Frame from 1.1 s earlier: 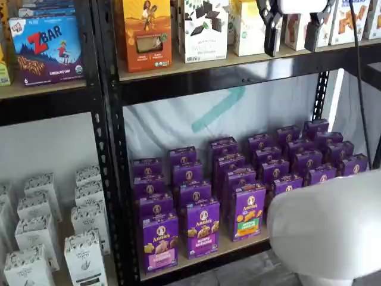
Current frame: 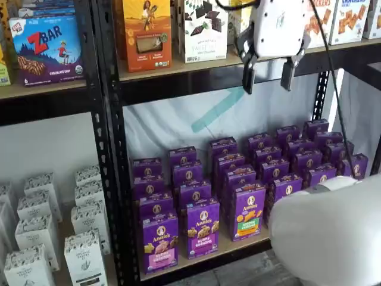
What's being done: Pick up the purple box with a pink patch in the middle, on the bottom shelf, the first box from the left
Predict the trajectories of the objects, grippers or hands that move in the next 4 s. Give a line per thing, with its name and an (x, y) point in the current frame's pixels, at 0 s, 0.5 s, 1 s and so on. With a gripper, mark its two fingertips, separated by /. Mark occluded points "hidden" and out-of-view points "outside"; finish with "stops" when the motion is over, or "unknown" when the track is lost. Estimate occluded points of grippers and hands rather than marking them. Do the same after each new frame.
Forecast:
white robot gripper with black fingers: (249, 94)/(288, 90) (236, 125)/(273, 121) (222, 160)/(257, 156) (214, 187)/(247, 182) (209, 207)/(240, 201) (204, 225)/(235, 218) (199, 243)/(229, 236) (188, 241)/(216, 234) (178, 234)/(205, 228)

